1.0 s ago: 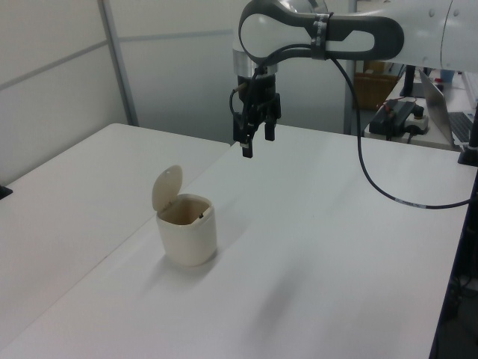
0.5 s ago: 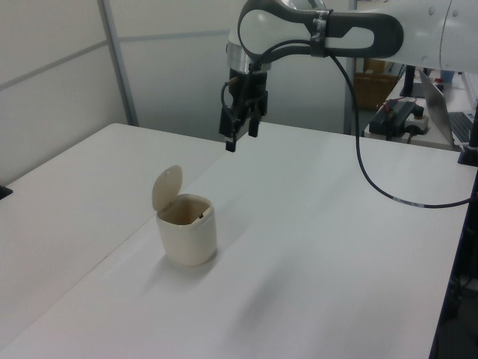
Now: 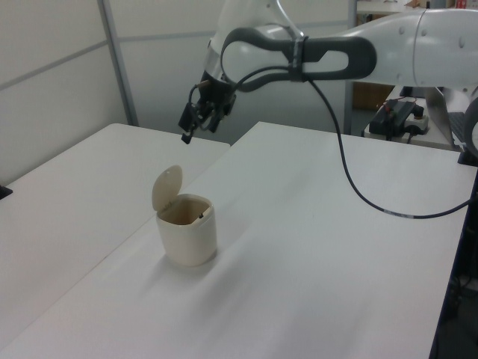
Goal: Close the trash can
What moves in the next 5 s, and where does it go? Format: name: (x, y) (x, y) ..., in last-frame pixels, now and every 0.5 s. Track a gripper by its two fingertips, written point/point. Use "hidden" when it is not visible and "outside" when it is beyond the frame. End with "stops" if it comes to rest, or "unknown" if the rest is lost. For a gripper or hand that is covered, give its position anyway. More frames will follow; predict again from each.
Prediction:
cream trash can lid: (167, 188) (167, 188) (167, 188) (170, 191) (179, 198) (182, 207) (184, 209) stops
gripper: (211, 131)/(187, 141) (187, 149)/(165, 161) (176, 157)/(164, 164) (171, 164)/(170, 164) (180, 188)/(179, 188) (195, 201)/(195, 201) (200, 207)/(199, 207) (200, 208)/(200, 208) (199, 204)/(197, 205) (222, 172)/(210, 182) (283, 135)/(263, 151)

